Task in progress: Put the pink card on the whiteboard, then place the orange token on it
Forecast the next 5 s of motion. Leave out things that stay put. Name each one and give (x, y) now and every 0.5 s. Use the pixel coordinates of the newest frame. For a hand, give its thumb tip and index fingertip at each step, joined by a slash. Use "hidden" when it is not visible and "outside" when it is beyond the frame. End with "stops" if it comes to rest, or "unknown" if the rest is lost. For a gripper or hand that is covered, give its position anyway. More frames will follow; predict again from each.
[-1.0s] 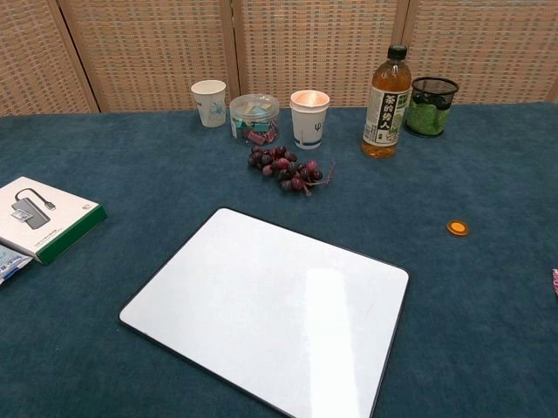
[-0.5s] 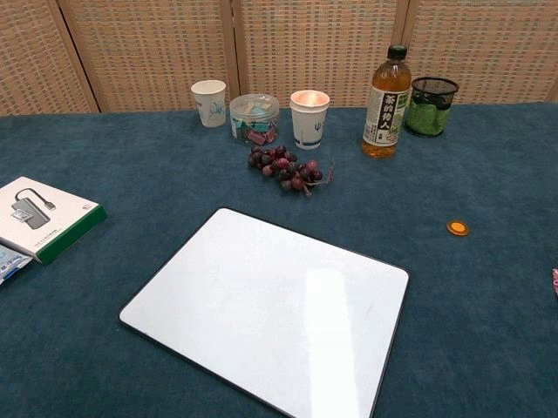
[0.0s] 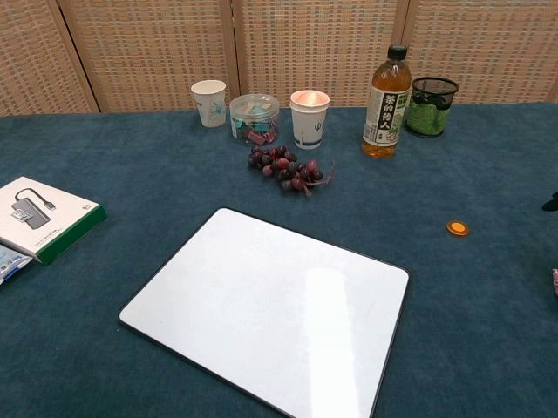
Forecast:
pink patterned card: (556, 288) (556, 288) (556, 290) (556, 292) (540, 272) (452, 232) (352, 270) (344, 273) stops
five-fingered robot hand: (556, 254)/(543, 208) (556, 292)/(553, 246) outside outside outside (457, 254)/(451, 217) (361, 281)/(368, 252) (402, 242)/(388, 192) (461, 233)/(456, 204) (464, 233)/(461, 208) (459, 239)/(456, 218)

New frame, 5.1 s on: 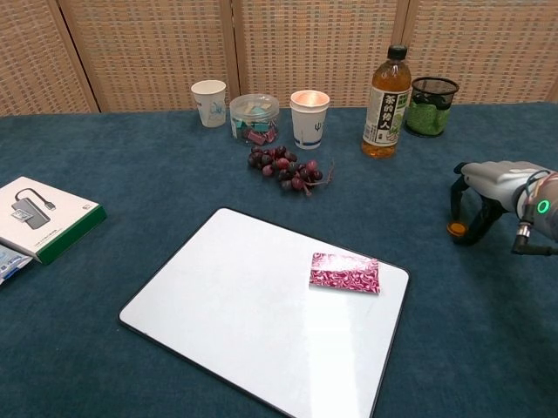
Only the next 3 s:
round orange token: (458, 228) (459, 229) (390, 226) (345, 254) (349, 262) stops
five-fingered robot hand: (458, 240)/(455, 220) (459, 239)/(459, 221) (391, 239)/(389, 219) (347, 270)/(342, 239) (357, 278)/(337, 207) (411, 238)/(386, 154) (553, 212)/(528, 107)

